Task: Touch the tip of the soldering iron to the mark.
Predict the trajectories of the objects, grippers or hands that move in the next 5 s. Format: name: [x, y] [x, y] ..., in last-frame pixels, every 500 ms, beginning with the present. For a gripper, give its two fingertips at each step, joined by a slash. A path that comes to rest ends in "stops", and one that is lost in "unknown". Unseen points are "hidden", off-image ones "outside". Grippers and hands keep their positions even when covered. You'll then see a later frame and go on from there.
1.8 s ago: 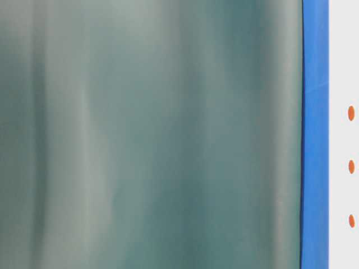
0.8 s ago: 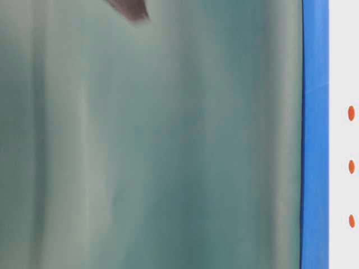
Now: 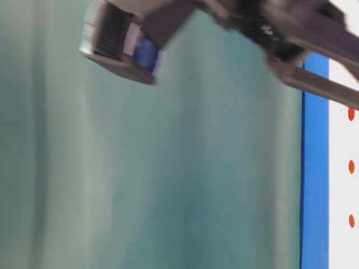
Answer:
red-handled soldering iron: hidden hidden hidden hidden [350, 115] [301, 120] [260, 123] [248, 121] [246, 115] [258, 104] [261, 96]
black robot gripper: [358, 109]/[358, 78] outside outside outside [358, 106]/[358, 101] [314, 111]/[312, 109] [276, 116]/[271, 115] [263, 116]/[258, 115] [260, 111]/[256, 111] [271, 98]/[267, 99] [275, 90]/[271, 91]

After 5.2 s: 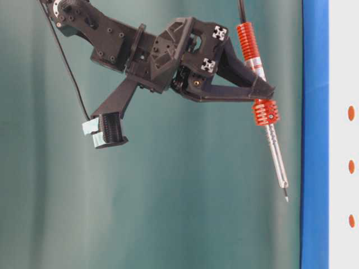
red-handled soldering iron: [261, 96] [277, 100] [318, 119] [324, 119] [324, 119] [314, 119] [299, 117] [263, 110] [250, 93] [253, 68] [257, 44]
black robot gripper: [275, 90]/[271, 91] [289, 93]/[285, 94] [332, 112]/[328, 114] [339, 112]/[334, 113] [339, 112]/[334, 113] [327, 112]/[323, 113] [311, 110]/[306, 112] [276, 104]/[272, 105] [264, 86]/[260, 87] [266, 61]/[263, 62] [270, 37]/[266, 38]

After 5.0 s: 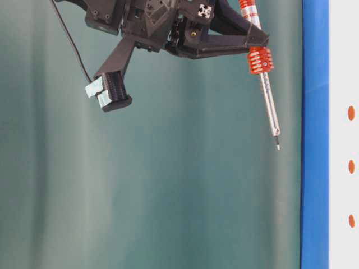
red-handled soldering iron: [256, 44] [296, 55] [321, 62] [323, 62] [322, 63] [321, 62] [318, 61] [247, 70] [247, 59] [250, 20] [264, 9]
black robot gripper: [269, 37]/[265, 38] [310, 48]/[305, 49] [336, 54]/[332, 55] [338, 54]/[334, 55] [337, 55]/[333, 57] [336, 54]/[332, 56] [332, 53]/[327, 55] [260, 64]/[256, 65] [259, 53]/[255, 55] [262, 13]/[258, 15] [277, 1]/[273, 3]

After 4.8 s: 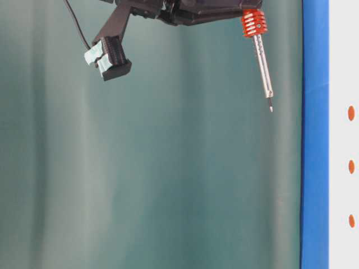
red-handled soldering iron: [250, 8] [282, 11] [314, 14] [323, 14] [323, 14] [324, 12] [325, 12] [320, 8] [286, 11] [262, 12] [289, 9]
black robot gripper: [263, 1]/[259, 2] [295, 3]/[291, 5] [328, 5]/[324, 7] [337, 4]/[333, 6] [338, 4]/[333, 6] [339, 2]/[335, 4] [339, 2]/[335, 4] [333, 0]/[329, 2] [299, 3]/[295, 5] [276, 5]/[272, 6] [295, 0]/[291, 0]

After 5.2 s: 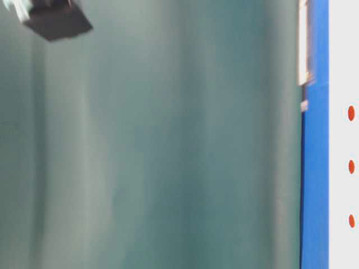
red-handled soldering iron: [306, 11] [324, 17] [335, 48] hidden hidden hidden hidden hidden hidden hidden hidden
black robot gripper: outside outside [358, 27]/[353, 31] outside outside outside outside outside [358, 98]/[334, 112] [345, 105]/[331, 115] [309, 114]/[303, 121]

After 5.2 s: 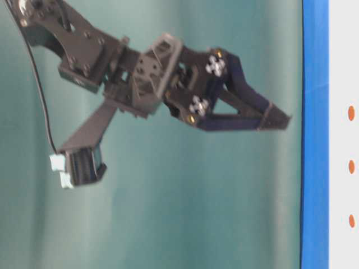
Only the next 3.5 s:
black robot gripper: [292, 118]/[286, 123] [233, 36]/[219, 45] outside outside outside outside outside outside

